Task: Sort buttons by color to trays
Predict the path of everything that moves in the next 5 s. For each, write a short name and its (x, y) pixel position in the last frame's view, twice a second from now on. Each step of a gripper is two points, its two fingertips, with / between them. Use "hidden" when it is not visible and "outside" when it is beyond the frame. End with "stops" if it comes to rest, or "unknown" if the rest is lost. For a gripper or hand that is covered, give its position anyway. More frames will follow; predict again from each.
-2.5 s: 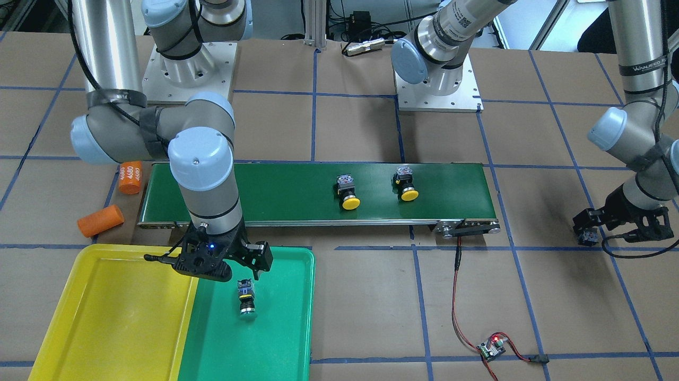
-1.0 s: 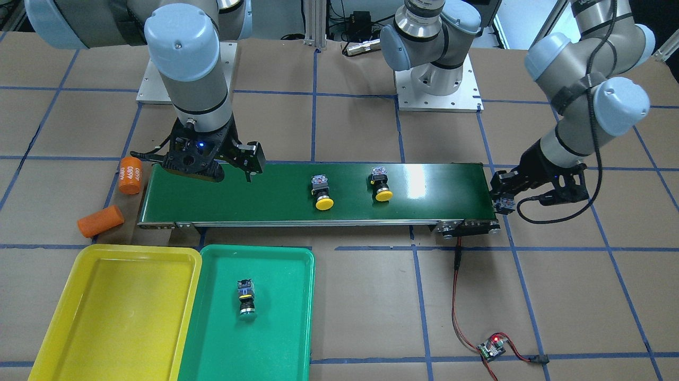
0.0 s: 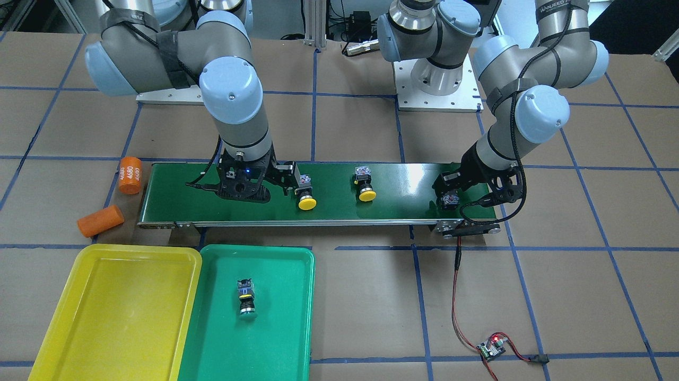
yellow-capped push button: (304, 193) (299, 194) hidden hidden hidden (182, 237) (161, 257) (141, 278) (121, 298) stops
yellow-capped push button: (364, 184) (356, 184) (348, 184) (339, 184) (331, 184) (323, 184) (314, 184) (306, 184) (297, 184) (288, 184) (280, 184)
green-capped push button: (450, 196) (439, 195) (431, 193) (422, 193) (415, 193) (407, 193) (398, 193) (390, 193) (381, 194) (372, 194) (363, 194)
robot's left gripper: (458, 189)/(440, 193) (474, 184)/(441, 192) (527, 175)/(488, 183) (501, 147)/(457, 156) (487, 142)/(441, 151) (500, 147)/(455, 156) (502, 150)/(455, 153) (500, 160)/(454, 163) stops
robot's right gripper: (282, 190)/(242, 185) (302, 194)/(264, 190) (307, 191)/(270, 187) (287, 192)/(270, 190) (271, 203)/(254, 200) (193, 238)/(174, 235) (134, 270)/(114, 268) (128, 293)/(96, 288) (130, 283)/(85, 275) (154, 216)/(105, 210) (228, 177)/(183, 172)

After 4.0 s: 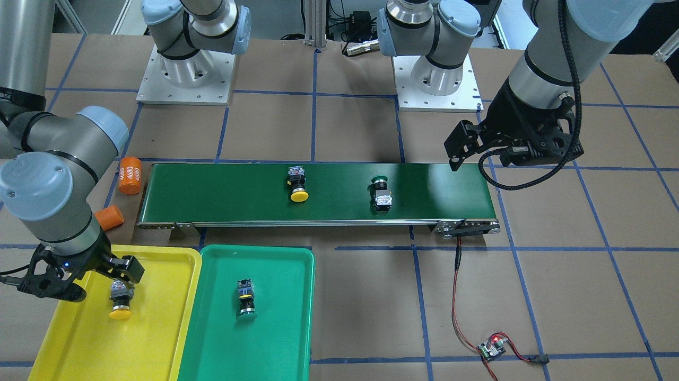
yellow-capped push button: (297, 184) (288, 184) (280, 184) (272, 184) (264, 185) (255, 185) (237, 198) (215, 214) (195, 237) (176, 264) (157, 291)
green-capped push button: (381, 194) (372, 194) (364, 194) (355, 194) (347, 194) (338, 194) (330, 194) (321, 194) (312, 194) (303, 194) (295, 194)
robot's right gripper: (131, 284)/(85, 275) (154, 217)/(105, 211) (227, 177)/(182, 173) (259, 174)/(219, 170) (266, 178)/(227, 174) (267, 179)/(229, 176) (255, 180)/(236, 178) (235, 195)/(217, 192) (184, 249)/(165, 245) (157, 281)/(137, 277) (162, 279)/(120, 271)

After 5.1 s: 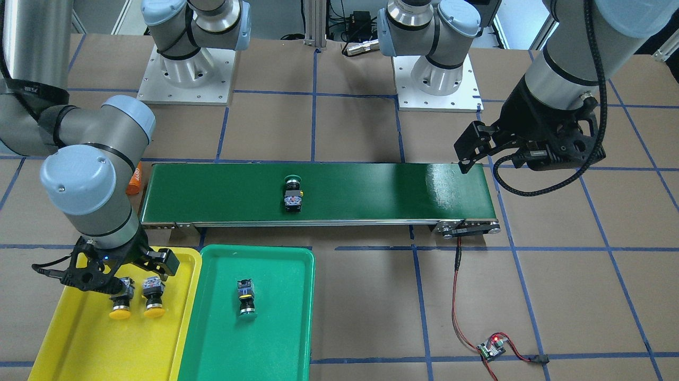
green-capped push button: (293, 194) (284, 194) (275, 195) hidden hidden hidden hidden (211, 303) (219, 317) stops
robot's right gripper: (165, 275)/(120, 266) (226, 224)/(183, 215) (277, 201)/(238, 192) (280, 198)/(243, 191) (266, 203)/(248, 199) (258, 214)/(240, 209) (225, 265)/(205, 262) (224, 304)/(203, 301) (227, 293)/(182, 287) (191, 222)/(143, 212) (188, 118)/(138, 109)

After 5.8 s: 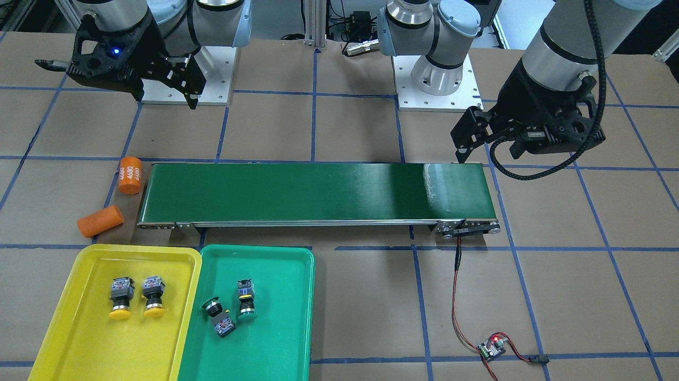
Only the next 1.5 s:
robot's left gripper: (510, 155)/(461, 159) (507, 146)/(457, 150) (507, 144)/(456, 146) (512, 140)/(460, 143)

